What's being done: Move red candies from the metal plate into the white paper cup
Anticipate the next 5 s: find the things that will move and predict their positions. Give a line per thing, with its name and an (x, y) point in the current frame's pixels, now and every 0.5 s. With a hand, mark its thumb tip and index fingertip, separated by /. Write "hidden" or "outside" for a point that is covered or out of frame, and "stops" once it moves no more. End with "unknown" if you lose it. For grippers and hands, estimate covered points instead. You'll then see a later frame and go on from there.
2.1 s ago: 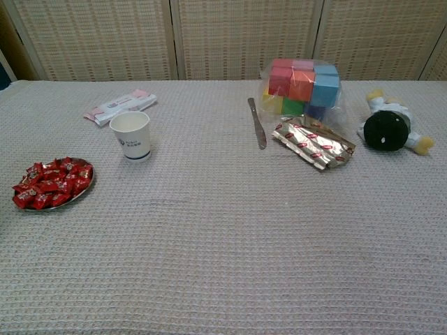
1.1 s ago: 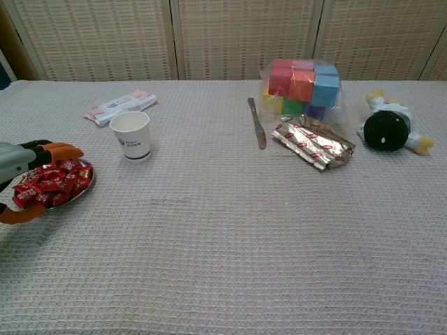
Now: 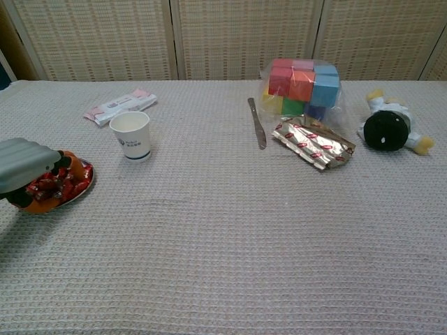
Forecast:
red wrapped candy: (66, 187) (60, 187) (58, 186) (56, 180) (74, 146) (108, 106) (135, 108) (142, 112) hidden hidden hidden
red wrapped candy: (52, 177) (51, 178) (51, 178) (50, 177) (58, 182) stops
red wrapped candy: (45, 184) (40, 186) (40, 186) (40, 181) (36, 187) stops
red wrapped candy: (22, 192) (14, 198) (12, 198) (11, 198) (15, 197) stops
red wrapped candy: (23, 200) (22, 202) (22, 204) (22, 218) (23, 218) (23, 218) (23, 218) (23, 218) (23, 218) (23, 219) (24, 222)
red wrapped candy: (79, 187) (71, 193) (67, 194) stops
red wrapped candy: (57, 195) (53, 195) (51, 193) (49, 190) (51, 191) stops
left robot hand: (59, 200)/(82, 178) (60, 200)/(72, 185) (60, 197)/(70, 187) (63, 188)/(67, 185) (81, 152)/(83, 148) (116, 111)/(118, 107) (142, 112)/(144, 108) (146, 118)/(157, 106) (106, 140)/(129, 108) (42, 186)/(72, 140) (25, 207)/(59, 167)

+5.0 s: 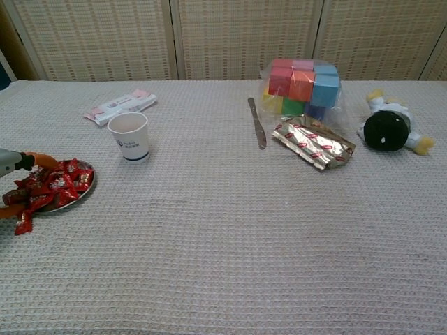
red wrapped candy: (60, 182) (58, 185) (51, 190) (49, 195) (55, 188) (71, 154) (114, 107) (141, 100) (145, 115) (143, 121) (142, 121)
red wrapped candy: (40, 174) (39, 178) (38, 183) (37, 192) (40, 187) (56, 157) (100, 109) (129, 102) (135, 118) (133, 124) (131, 124)
red wrapped candy: (38, 188) (34, 190) (30, 194) (26, 198) (28, 184) (46, 152) (90, 104) (118, 96) (124, 112) (121, 119) (120, 119)
red wrapped candy: (15, 197) (17, 200) (14, 212) (10, 216) (10, 214) stops
red wrapped candy: (26, 185) (26, 188) (24, 193) stops
left robot hand: (25, 207)/(59, 167) (31, 206)/(56, 179) (33, 206)/(48, 184) (32, 204)/(42, 193) (35, 195)/(43, 184) (53, 163)/(60, 151) (100, 115)/(102, 103) (129, 107)/(131, 97) (134, 122)/(137, 113) (130, 129)/(134, 120) (128, 128)/(132, 120)

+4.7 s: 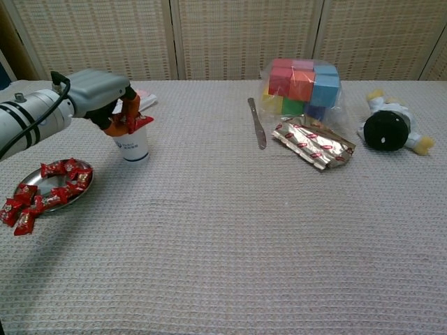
metal plate: (54, 186) (54, 186) (54, 186) (54, 186) (54, 186) (54, 186) (54, 186) (54, 186) (54, 186) (56, 184) (62, 191)
red wrapped candy: (142, 121) (143, 120) (143, 120) (137, 124) (134, 128) stops
red wrapped candy: (131, 124) (131, 123) (131, 124) (127, 127) (124, 131) stops
red wrapped candy: (119, 119) (120, 119) (120, 119) (122, 124) (126, 131) stops
red wrapped candy: (10, 211) (10, 211) (10, 211) (10, 211) (10, 211) (10, 211) (10, 211) (10, 214) (11, 218) (14, 225) (6, 227)
red wrapped candy: (25, 223) (25, 223) (25, 223) (25, 223) (25, 223) (25, 223) (25, 223) (25, 223) (28, 223) (38, 224) (38, 229)
red wrapped candy: (68, 191) (68, 191) (68, 191) (68, 191) (68, 191) (68, 191) (68, 191) (68, 191) (69, 190) (72, 185) (79, 196)
red wrapped candy: (52, 200) (52, 200) (52, 200) (52, 200) (52, 200) (52, 200) (52, 200) (52, 200) (55, 199) (63, 196) (64, 206)
red wrapped candy: (36, 206) (36, 206) (36, 206) (36, 206) (36, 206) (36, 206) (36, 206) (36, 206) (37, 205) (42, 204) (49, 214)
red wrapped candy: (25, 193) (25, 193) (25, 193) (25, 193) (25, 193) (25, 193) (25, 193) (25, 194) (26, 196) (30, 200) (38, 200)
red wrapped candy: (52, 169) (52, 169) (52, 169) (52, 169) (52, 169) (52, 169) (52, 169) (52, 169) (50, 170) (40, 174) (57, 175)
left robot hand: (128, 130)/(131, 121) (128, 127)/(133, 119) (128, 125)/(138, 113) (129, 122)/(150, 98) (126, 112)/(149, 84) (30, 180)/(57, 142) (3, 225)/(28, 160) (3, 235)/(29, 173) (8, 244)/(35, 184) (26, 249)/(55, 195) (24, 241)/(41, 215)

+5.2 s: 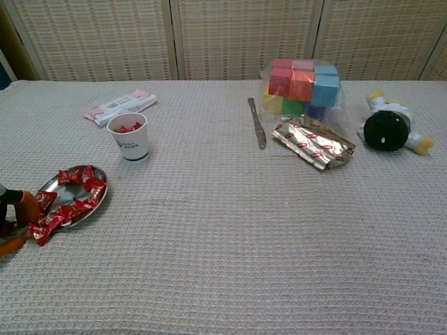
metal plate: (68, 198) (72, 202) (76, 202) (86, 197) stops
red wrapped candy: (5, 228) (4, 226) (4, 228) (4, 224) (3, 226) (5, 222) hidden hidden (90, 112) (119, 109) (123, 109)
red wrapped candy: (39, 233) (36, 236) (41, 238) (50, 238) stops
red wrapped candy: (97, 191) (99, 200) (103, 199) (114, 193) stops
red wrapped candy: (83, 205) (84, 213) (88, 212) (100, 205) stops
red wrapped candy: (68, 212) (68, 217) (72, 216) (85, 210) (89, 208) stops
red wrapped candy: (52, 221) (52, 222) (56, 222) (70, 215) (74, 214) stops
red wrapped candy: (45, 200) (47, 202) (51, 201) (61, 198) stops
red wrapped candy: (70, 177) (75, 183) (78, 183) (86, 179) stops
red wrapped candy: (89, 177) (94, 185) (97, 185) (106, 180) stops
left robot hand: (25, 239)/(35, 222) (24, 236)/(38, 219) (32, 233)/(45, 217) (45, 222)/(61, 209) (6, 228)/(23, 207) (1, 233)/(17, 212) (0, 229)/(3, 221) (19, 198)/(18, 193) (107, 117)/(106, 112) (133, 113)/(133, 106) (138, 114)/(152, 90)

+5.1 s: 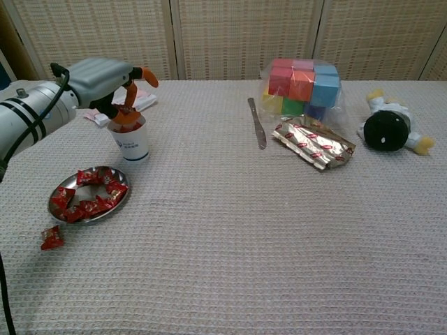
red wrapped candy: (124, 110) (127, 119) (129, 125) stops
red wrapped candy: (52, 238) (52, 238) (52, 238) (52, 238) (52, 239) (50, 237) (42, 234) (27, 224) (50, 154) (112, 98) (128, 121)
left robot hand: (140, 114)/(156, 86) (135, 114)/(155, 70) (93, 152)/(119, 101) (55, 212)/(88, 167) (45, 247)/(77, 213) (42, 256)/(69, 231) (42, 251)/(60, 234) (45, 227)/(47, 223) (69, 157)/(71, 153) (126, 103)/(127, 99) (140, 117)/(150, 107)

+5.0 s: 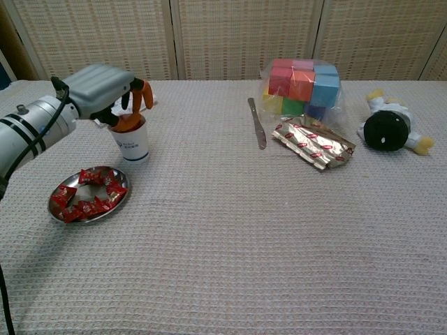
red wrapped candy: (116, 193) (116, 193) (116, 193) (116, 193) (116, 193) (109, 199) (102, 203) (99, 202) (93, 195) (97, 168) (106, 140)
red wrapped candy: (102, 204) (102, 204) (102, 204) (102, 204) (102, 204) (96, 206) (89, 206) (85, 203) (78, 192) (79, 162) (87, 134)
red wrapped candy: (87, 208) (87, 208) (87, 208) (87, 208) (86, 207) (81, 208) (75, 209) (72, 206) (68, 195) (73, 164) (83, 135)
red wrapped candy: (73, 214) (73, 214) (73, 214) (73, 214) (72, 212) (68, 210) (66, 209) (67, 209) (71, 206) (74, 203) (73, 203)
red wrapped candy: (64, 195) (64, 195) (64, 195) (64, 195) (64, 195) (65, 194) (66, 193) (67, 190) (69, 187) stops
left robot hand: (140, 117)/(150, 107) (105, 136)/(126, 106) (51, 189)/(80, 149) (64, 211)/(92, 174) (88, 214)/(113, 185) (92, 213)/(111, 193) (90, 211)/(104, 196) (88, 206)/(100, 195) (85, 193)/(93, 187) (89, 162)/(93, 159) (98, 133)/(101, 131)

